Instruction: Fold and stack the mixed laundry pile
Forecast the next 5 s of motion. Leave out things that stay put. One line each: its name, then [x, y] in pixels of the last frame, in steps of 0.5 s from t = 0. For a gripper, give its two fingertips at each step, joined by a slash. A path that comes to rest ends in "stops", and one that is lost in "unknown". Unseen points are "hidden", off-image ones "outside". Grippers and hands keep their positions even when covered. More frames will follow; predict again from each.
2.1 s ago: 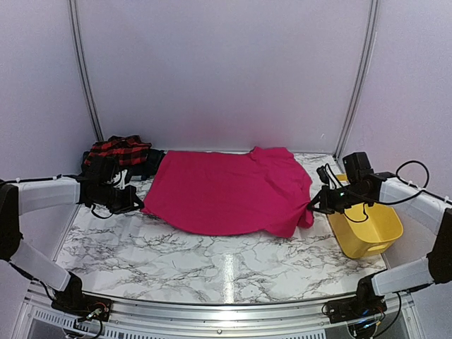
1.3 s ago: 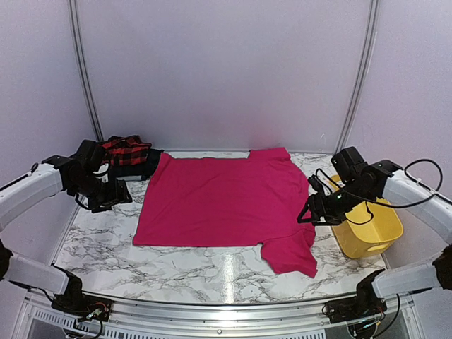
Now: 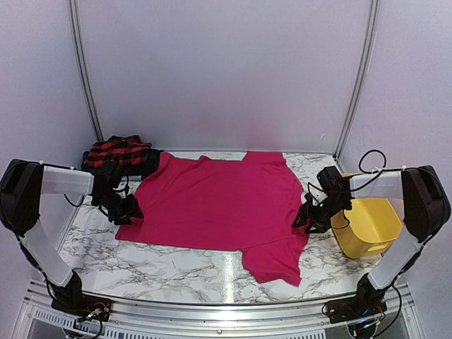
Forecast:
magenta t-shirt: [225, 208] [225, 208] [225, 208] [225, 208] [226, 208] [226, 208] [227, 214] [227, 210] [227, 198] stops
robot's left gripper: [130, 222]/[142, 217] [118, 208]/[140, 197] [112, 233]/[132, 217] [111, 246]/[128, 232] [115, 245]/[124, 238] [122, 240]/[122, 240] [120, 243]/[120, 243] [123, 226]/[123, 226] [134, 206]/[134, 206] [137, 200]/[137, 200] [137, 203]/[137, 203]
robot's right gripper: [293, 226]/[306, 231] [305, 210]/[317, 216] [292, 249]/[305, 253] [291, 266]/[300, 270] [295, 266]/[295, 266] [296, 261]/[296, 261] [304, 261]/[304, 261] [305, 240]/[305, 240] [304, 201]/[304, 201] [299, 197]/[299, 197] [292, 192]/[295, 194]

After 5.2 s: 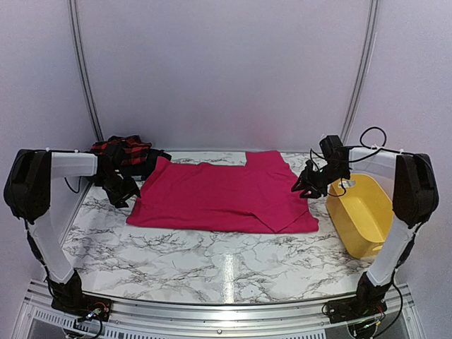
magenta t-shirt: [227, 196] [227, 196] [227, 196] [225, 200] [221, 204] stops
robot's left gripper: [128, 205]/[140, 196] [120, 223]/[134, 214] [129, 223]/[132, 221] [127, 229]/[127, 229] [117, 236]/[125, 232] [168, 193]/[180, 191] [262, 216]/[271, 225] [267, 232]/[274, 243] [270, 233]/[277, 244] [271, 233]/[274, 237] [270, 230]/[275, 236]
robot's right gripper: [292, 190]/[300, 195] [307, 219]/[315, 223] [308, 226]/[313, 227] [313, 233]/[314, 233] [313, 236]/[318, 237] [303, 205]/[310, 207] [300, 212]/[306, 214] stops

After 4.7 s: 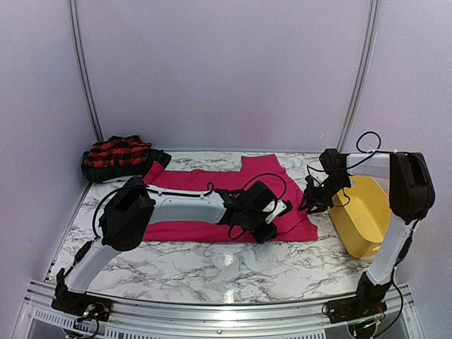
magenta t-shirt: [221, 204] [221, 204] [221, 204] [221, 204] [221, 204] [221, 205] [220, 205] [216, 221] [213, 233] stops
robot's left gripper: [271, 232]/[274, 236] [271, 230]/[275, 236] [270, 229]/[273, 233] [269, 221]/[269, 221] [247, 185]/[247, 185] [203, 181]/[226, 185] [156, 209]/[179, 205] [141, 237]/[162, 228] [128, 237]/[152, 226] [116, 196]/[139, 186] [117, 201]/[136, 192]
robot's right gripper: [299, 209]/[306, 212] [300, 212]/[307, 214] [303, 212]/[303, 212] [300, 198]/[300, 198] [289, 185]/[289, 185] [284, 170]/[293, 176] [273, 216]/[283, 219] [276, 233]/[286, 236] [277, 237]/[290, 241] [280, 182]/[293, 185] [274, 188]/[285, 189]

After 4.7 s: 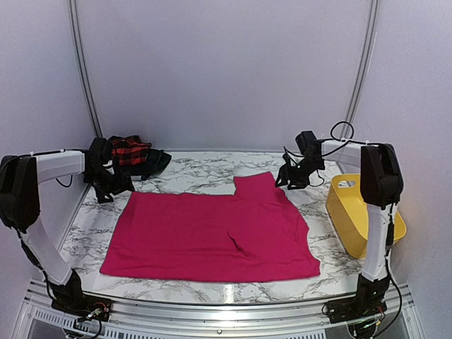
magenta t-shirt: [213, 234] [213, 234] [214, 232] [215, 229] [215, 229] [214, 228] [214, 227] [215, 234] [219, 224] stops
robot's left gripper: [114, 199]/[135, 190] [118, 201]/[137, 192] [123, 205]/[136, 200] [126, 196]/[135, 192] [133, 193]/[138, 191] [136, 189]/[136, 189] [130, 181]/[130, 181] [127, 206]/[127, 206] [134, 202]/[134, 202] [130, 184]/[130, 184] [122, 197]/[122, 197]
robot's right gripper: [276, 185]/[287, 188] [270, 188]/[281, 187] [273, 182]/[273, 182] [270, 179]/[270, 179] [271, 178]/[271, 178] [272, 178]/[272, 178] [280, 169]/[280, 169] [280, 201]/[280, 201] [281, 194]/[281, 194] [289, 174]/[289, 174] [299, 191]/[299, 191]

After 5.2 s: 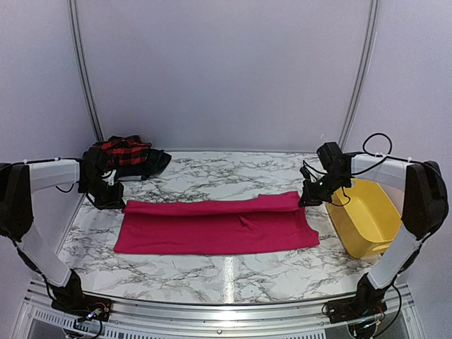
robot's left gripper: [124, 206]/[124, 206] [125, 214]/[125, 214] [114, 209]/[130, 206] [154, 160]/[175, 162] [240, 182]/[255, 188] [249, 193]/[263, 196] [254, 199]/[266, 200] [261, 193]/[268, 193] [239, 179]/[258, 182] [236, 176]/[254, 183] [245, 188]/[262, 200]
robot's right gripper: [300, 204]/[300, 204] [299, 210]/[299, 210] [292, 218]/[300, 219] [296, 185]/[304, 187] [296, 196]/[303, 198] [299, 207]/[305, 210] [297, 209]/[301, 211] [299, 207]/[299, 207] [289, 215]/[289, 215] [301, 218]/[301, 218] [300, 211]/[307, 213]

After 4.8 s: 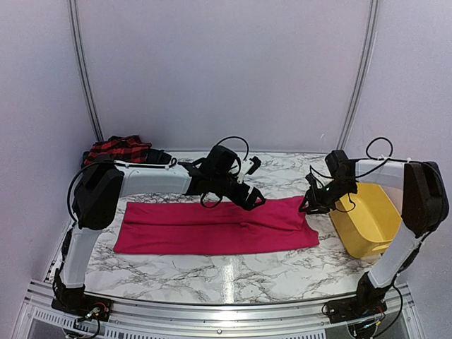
robot's left gripper: [246, 189]/[263, 201] [243, 187]/[261, 199] [242, 186]/[260, 198] [237, 187]/[255, 199] [232, 186]/[248, 203] [261, 198]/[272, 219] [265, 224]/[273, 241] [251, 235]/[252, 259] [267, 211]/[272, 222] [270, 231]/[270, 231] [258, 235]/[259, 238]
robot's right gripper: [300, 210]/[306, 212] [299, 212]/[306, 215] [302, 211]/[304, 211] [297, 206]/[297, 206] [286, 251]/[286, 251] [289, 250]/[289, 250] [295, 245]/[295, 245] stops

